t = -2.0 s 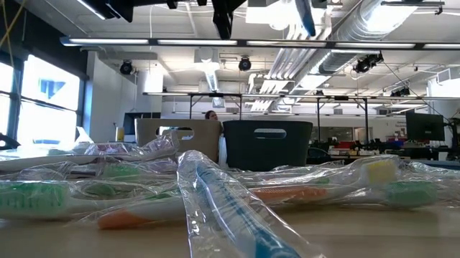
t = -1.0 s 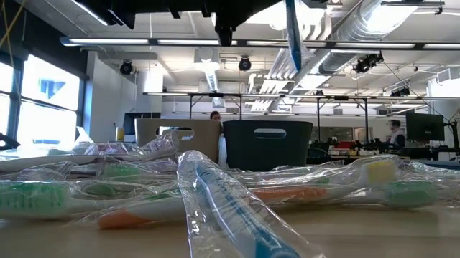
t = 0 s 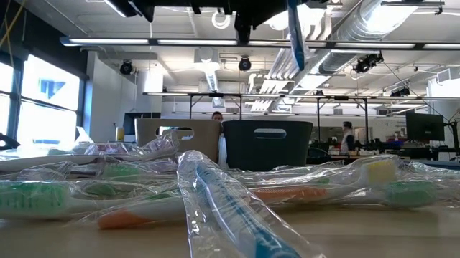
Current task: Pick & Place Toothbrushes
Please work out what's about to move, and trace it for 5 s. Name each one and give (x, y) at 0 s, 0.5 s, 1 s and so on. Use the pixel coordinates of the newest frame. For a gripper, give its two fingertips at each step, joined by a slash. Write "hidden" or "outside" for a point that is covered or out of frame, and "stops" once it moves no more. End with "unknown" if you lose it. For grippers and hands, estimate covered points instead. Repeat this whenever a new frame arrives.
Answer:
wrapped blue-handled toothbrush: (293, 9) (293, 9) (295, 4) (296, 4) (296, 4) (274, 4) (230, 33) (202, 79) (188, 124) hidden hidden
robot's left gripper: outside (312, 4)/outside outside outside outside outside (233, 36)/(233, 35) (208, 81)/(209, 81) (200, 120)/(200, 119) (187, 152)/(188, 152) (187, 154)/(196, 151)
robot's right gripper: outside outside outside outside outside outside outside outside/(307, 7) outside/(302, 14) outside/(302, 14) outside/(300, 16)

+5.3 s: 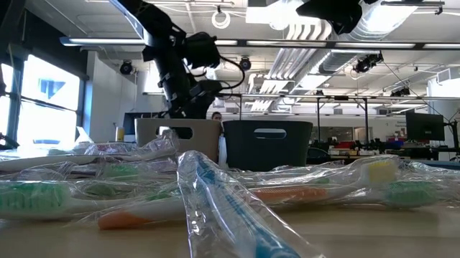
robot's left gripper: (192, 146)/(202, 141) (208, 117)/(216, 111) (203, 120)/(205, 119) (209, 104)/(209, 103) (190, 61)/(190, 61) (168, 80)/(168, 80) (145, 69)/(145, 69) (127, 32)/(126, 31) (128, 37)/(127, 37) (131, 53)/(131, 52) (133, 63)/(132, 62)
robot's right gripper: outside/(298, 12) outside/(298, 10) outside/(301, 18) (313, 5)/(306, 27) (315, 9)/(307, 30) (302, 10)/(298, 28) (286, 34)/(288, 44) (283, 40)/(287, 48) (281, 35)/(285, 44) (280, 33)/(286, 47) (278, 32)/(288, 42)

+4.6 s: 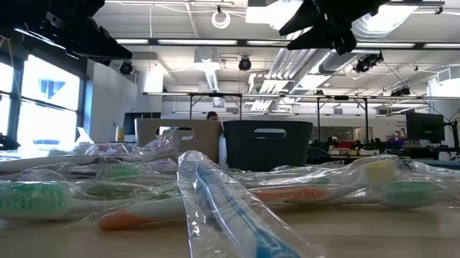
robot's left gripper: (132, 55)/(131, 55) (133, 64)/(133, 63) (133, 65)/(132, 64) (131, 67)/(131, 66) (129, 71)/(128, 71) (129, 71)/(128, 71) (125, 77)/(125, 77) (124, 79)/(123, 79) stops
robot's right gripper: (280, 35)/(288, 48) (279, 37)/(290, 47) (291, 68)/(301, 76) (293, 87)/(297, 88) (333, 116)/(334, 116) (339, 118)/(340, 118) (363, 139)/(372, 137) (376, 143)/(386, 138) (397, 151)/(397, 151) (378, 165)/(378, 165) (353, 173)/(353, 173)

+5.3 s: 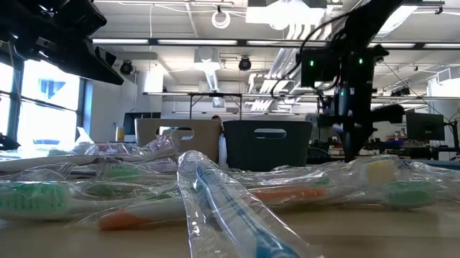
wrapped blue and white toothbrush: (346, 167) (346, 167) (346, 167) (346, 167) (346, 167) (346, 166) (346, 149) (340, 100) (319, 76) (296, 55) (279, 45)
robot's left gripper: (122, 82)/(121, 82) (122, 82)/(121, 82) (122, 82)/(121, 82) (122, 82)/(121, 82) (122, 82)/(121, 82) (122, 82)/(121, 82) (122, 82)/(121, 82) (124, 78)/(124, 78) (128, 72)/(128, 72) (137, 56)/(136, 56) (147, 62)/(147, 62)
robot's right gripper: (353, 158)/(353, 158) (352, 126)/(352, 126) (346, 129)/(357, 130) (343, 155)/(359, 155) (348, 171)/(363, 169) (354, 170)/(357, 170) (352, 152)/(353, 152) (341, 100)/(342, 101) (321, 78)/(322, 78) (290, 58)/(291, 59) (275, 60)/(275, 61)

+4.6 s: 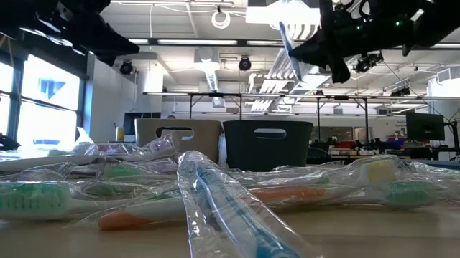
wrapped blue and white toothbrush: (290, 49) (275, 44) (260, 39) (246, 30) (240, 32) (238, 41) (237, 44) (220, 47) (206, 49) (204, 49) (204, 53)
robot's left gripper: (139, 49)/(139, 49) (148, 67)/(148, 66) (159, 63)/(159, 62) (171, 46)/(171, 46) (185, 44)/(185, 44) (201, 34)/(200, 33) (203, 37)/(201, 28) (203, 40)/(201, 32) (203, 43)/(201, 35) (202, 38)/(199, 28) (205, 41)/(202, 32)
robot's right gripper: (289, 55)/(289, 56) (270, 60)/(270, 61) (258, 47)/(259, 48) (239, 31)/(240, 32) (237, 38)/(237, 39) (236, 45)/(237, 46) (236, 48)/(237, 49) (217, 54)/(217, 55) (204, 53)/(205, 53) (204, 56)/(205, 57) (204, 60)/(204, 61)

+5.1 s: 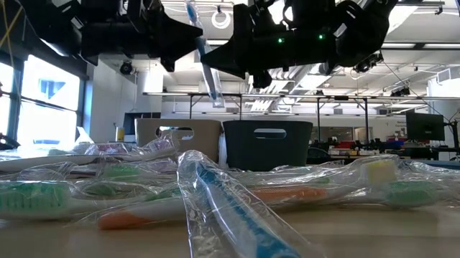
wrapped blue and white toothbrush: (204, 54) (204, 54) (204, 54) (204, 54) (204, 53) (198, 63) (187, 86) (184, 106) (186, 123) hidden hidden
robot's left gripper: (207, 42)/(204, 33) (209, 45)/(206, 36) (208, 43)/(207, 39) (208, 42)/(207, 40) (208, 43)/(207, 41) (204, 48)/(204, 46) (195, 76)/(195, 74) (189, 106)/(189, 105) (192, 119)/(192, 116) (198, 108)/(199, 100) (200, 85)/(200, 78)
robot's right gripper: (203, 60)/(204, 60) (204, 61)/(205, 62) (204, 61)/(204, 62) (204, 61)/(204, 62) (202, 57)/(207, 65) (208, 55)/(217, 66) (212, 53)/(220, 64) (212, 53)/(220, 64) (212, 53)/(220, 64) (213, 56)/(221, 67) (217, 56)/(225, 67)

